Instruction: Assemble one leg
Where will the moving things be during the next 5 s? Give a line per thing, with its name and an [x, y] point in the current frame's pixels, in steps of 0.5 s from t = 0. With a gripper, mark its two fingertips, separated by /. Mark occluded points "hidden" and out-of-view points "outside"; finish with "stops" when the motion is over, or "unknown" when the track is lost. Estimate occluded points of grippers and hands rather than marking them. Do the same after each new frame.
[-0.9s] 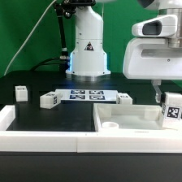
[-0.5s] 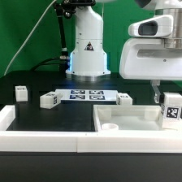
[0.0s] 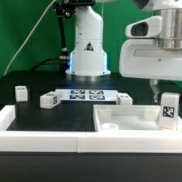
gripper: [164, 103]/[179, 104] [167, 103]/[178, 106] [172, 103]/[177, 107] [169, 102]/outside [159, 103]/outside [157, 104]/outside [155, 105]/outside [163, 105]/[178, 105] [162, 104]/[178, 105] [164, 103]/[175, 105] [167, 103]/[171, 105]

